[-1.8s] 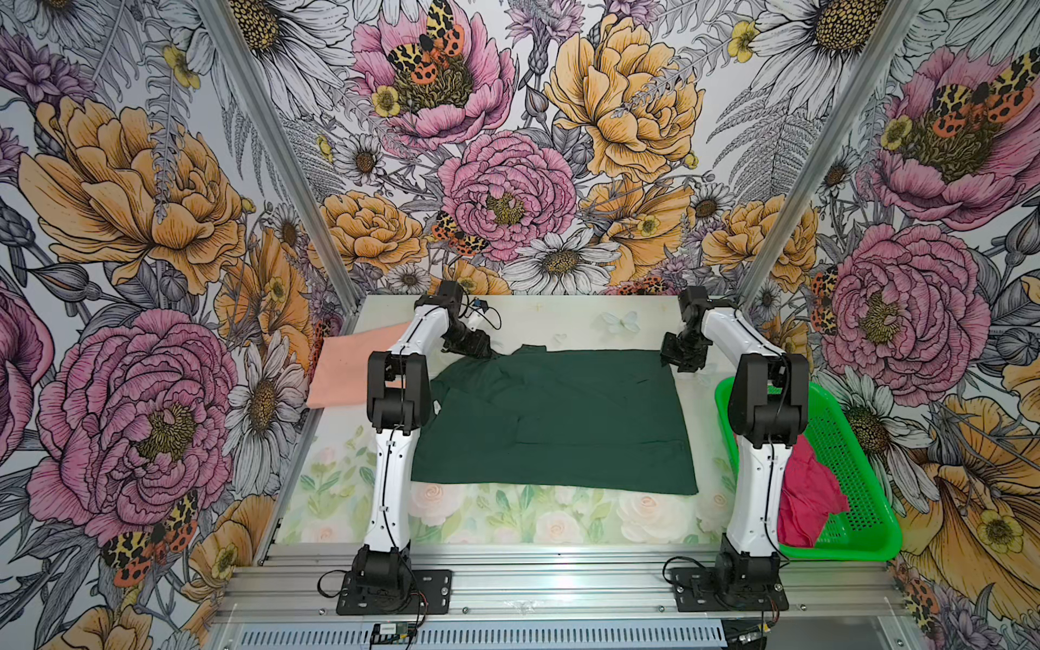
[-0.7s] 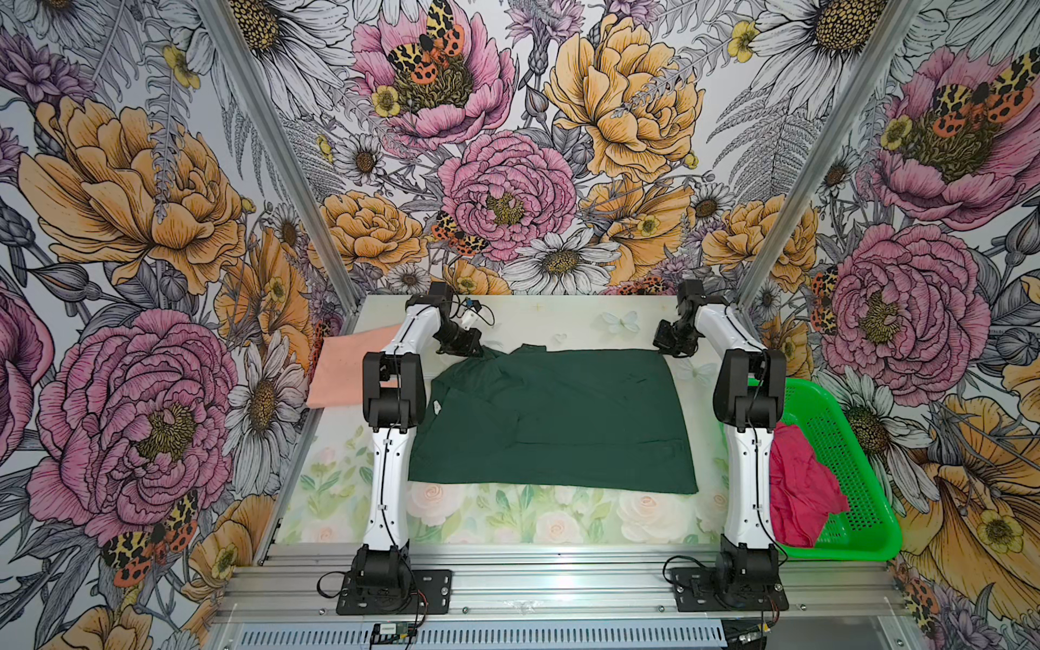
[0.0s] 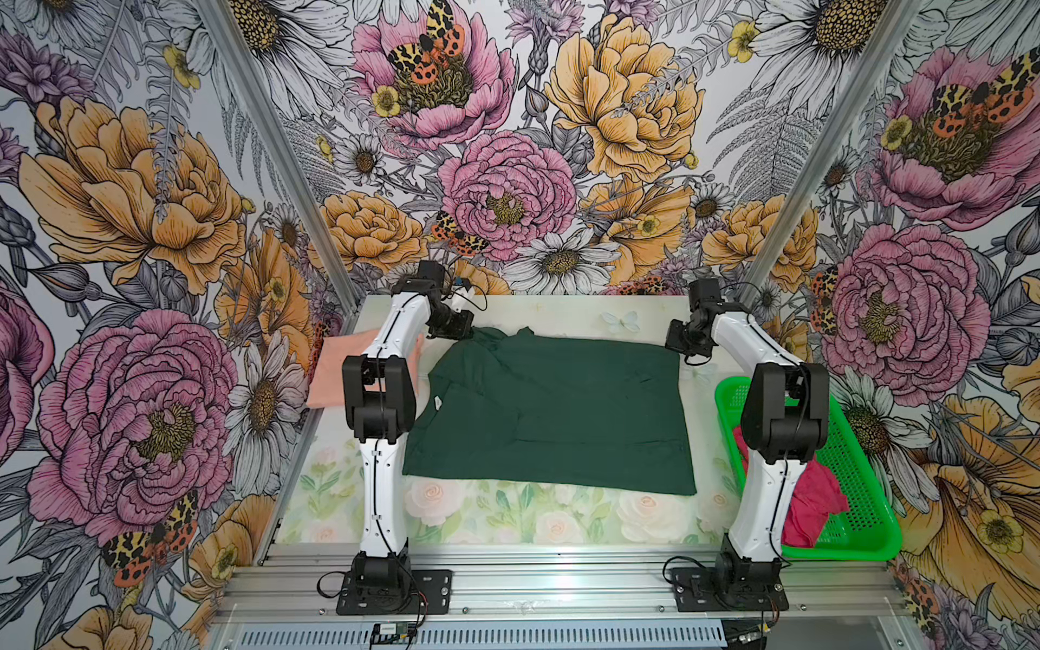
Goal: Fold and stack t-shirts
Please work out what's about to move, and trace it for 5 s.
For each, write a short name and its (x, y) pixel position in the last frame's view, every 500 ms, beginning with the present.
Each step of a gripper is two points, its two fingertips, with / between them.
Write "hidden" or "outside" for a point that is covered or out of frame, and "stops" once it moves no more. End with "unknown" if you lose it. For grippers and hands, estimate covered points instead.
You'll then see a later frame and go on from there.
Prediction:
dark green t-shirt: (551, 411) (550, 417) (549, 423) (548, 430) (548, 435) (548, 435) (547, 435) (546, 432) (544, 429) (545, 415) (546, 409)
robot's left gripper: (470, 335)/(471, 335) (463, 347)/(464, 347) (467, 369)/(468, 370) (459, 368)/(461, 368) (454, 382)/(476, 387) (464, 361)/(497, 370) (476, 359)/(503, 369) (498, 368)/(500, 368) (493, 333)/(496, 333) (498, 282)/(500, 283) (481, 291)/(484, 291)
robot's right gripper: (678, 347)/(678, 347) (678, 362)/(679, 363) (681, 385)/(682, 385) (690, 398)/(691, 399) (689, 415)/(693, 416) (689, 411)/(693, 412) (689, 414)/(692, 414) (690, 412)/(693, 412) (688, 395)/(690, 395) (682, 358)/(683, 359) (686, 365)/(687, 365)

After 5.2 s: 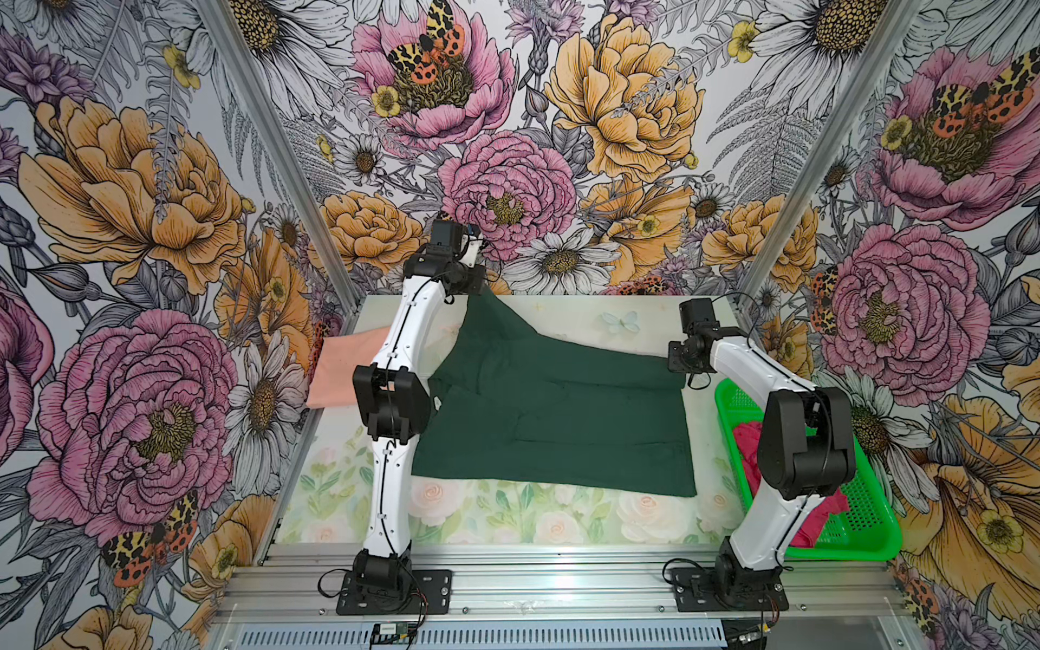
robot's left gripper: (474, 278)/(477, 278) (467, 276)/(470, 277) (459, 288)/(473, 290) (479, 327)/(497, 326) (470, 320)/(494, 318) (485, 323)/(497, 322) (492, 324)/(504, 322) (497, 329)/(498, 329) (487, 289)/(487, 289) (473, 331)/(473, 331) (462, 345)/(462, 345)
robot's right gripper: (687, 362)/(688, 362) (686, 358)/(687, 358) (693, 369)/(694, 369) (687, 370)/(688, 370) (685, 369)/(686, 369) (685, 368)/(686, 368) (685, 369)/(686, 369) (685, 368)/(686, 368) (684, 364)/(685, 364) (680, 383)/(681, 383) (684, 397)/(686, 397)

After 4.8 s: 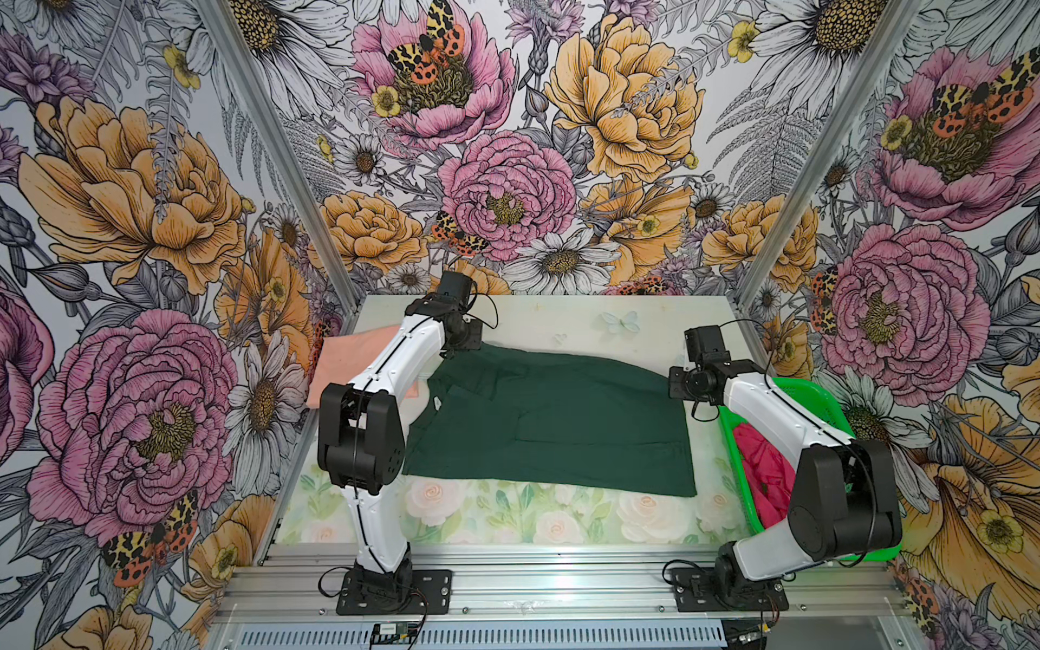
dark green t-shirt: (548, 422) (548, 431) (548, 434) (548, 434) (548, 434) (548, 434) (548, 434) (554, 429) (567, 421) (592, 410) (607, 406)
robot's left gripper: (467, 340)/(468, 341) (464, 359)/(465, 359) (461, 380)/(462, 380) (458, 392)/(459, 392) (458, 403)/(458, 403) (442, 408)/(458, 409) (461, 391)/(476, 389) (462, 386)/(477, 384) (464, 390)/(478, 388) (579, 416)/(603, 424) (622, 493)/(646, 500)
robot's right gripper: (683, 386)/(684, 386) (686, 411)/(687, 412) (687, 430)/(690, 430) (665, 434)/(708, 440) (654, 428)/(685, 431) (638, 420)/(665, 421) (553, 364)/(581, 361) (484, 373)/(507, 369) (495, 382)/(495, 382) (586, 331)/(586, 332) (602, 332)/(602, 332)

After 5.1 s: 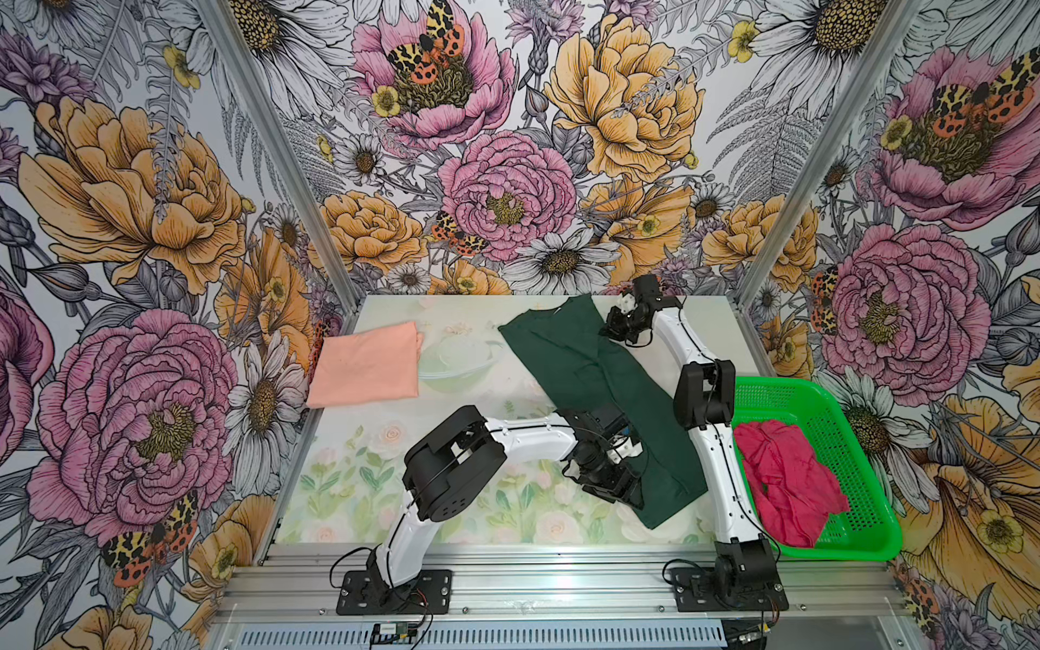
dark green t-shirt: (608, 406) (609, 410) (603, 418) (584, 436) (585, 444) (585, 444) (585, 444) (585, 444) (585, 444) (586, 444) (584, 435)
robot's left gripper: (617, 503)/(643, 510) (650, 527)/(651, 527) (591, 539)/(591, 539) (522, 561)/(538, 560) (501, 461)/(532, 453) (517, 369)/(548, 364) (517, 326)/(517, 326) (533, 329)/(546, 323) (524, 337)/(537, 331) (531, 343)/(544, 336) (550, 338)/(551, 338)
robot's right gripper: (602, 333)/(603, 333) (603, 336)/(603, 336) (603, 339)/(603, 339) (604, 355)/(605, 356) (616, 364)/(622, 366) (620, 355)/(633, 357) (641, 360)/(654, 361) (643, 372)/(655, 373) stops

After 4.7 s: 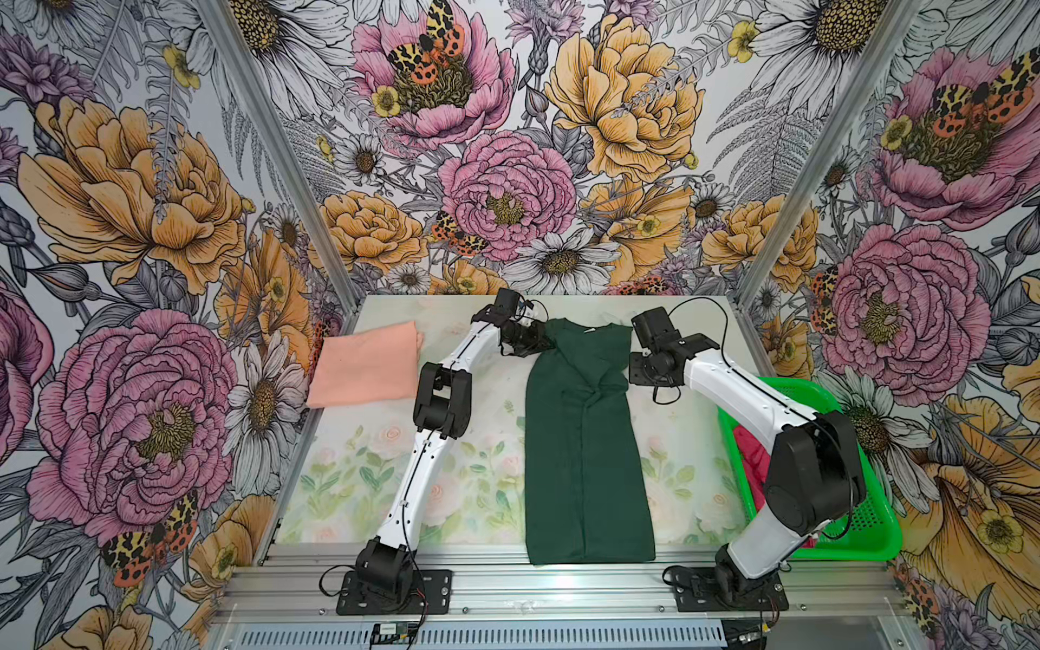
dark green t-shirt: (587, 444) (582, 429) (579, 418) stops
robot's left gripper: (553, 346)/(554, 345) (542, 328)/(543, 327) (513, 317)/(531, 307) (608, 321)/(624, 331) (570, 340)/(583, 354) (572, 334)/(594, 359) (584, 346)/(585, 348) (570, 346)/(571, 346) (554, 340)/(586, 348) (577, 321)/(580, 323) (574, 332)/(574, 332)
robot's right gripper: (640, 373)/(651, 373) (641, 373)/(652, 373) (632, 379)/(642, 379) (643, 378)/(653, 378) (688, 361)/(711, 364) (691, 369)/(715, 372) (696, 378)/(720, 381) (697, 379)/(720, 382) (692, 382)/(714, 383) (692, 381)/(714, 383) (647, 359)/(647, 359)

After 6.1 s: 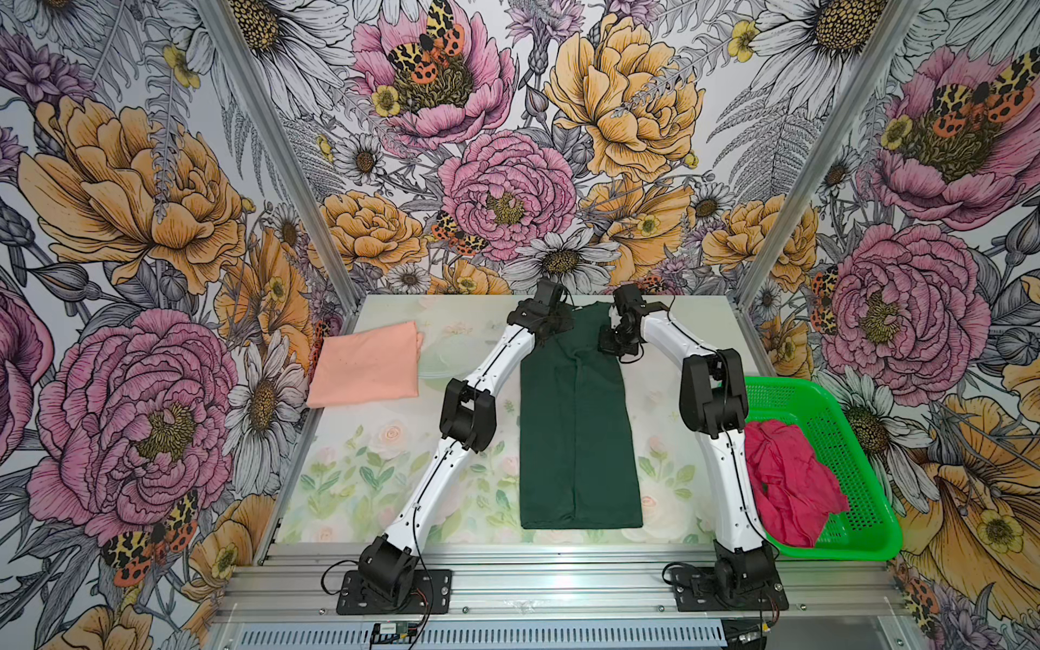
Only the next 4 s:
robot's left gripper: (563, 319)/(564, 318) (544, 320)/(547, 319) (538, 304)/(556, 297) (523, 301)/(537, 298) (494, 330)/(509, 326) (493, 327)/(509, 323) (489, 328)/(505, 324) stops
robot's right gripper: (606, 351)/(607, 351) (604, 350)/(610, 352) (607, 332)/(614, 334) (589, 345)/(594, 348) (592, 346)/(599, 349) (591, 352)/(598, 355) (583, 337)/(589, 340) (571, 344)/(577, 347) (562, 334)/(563, 335)

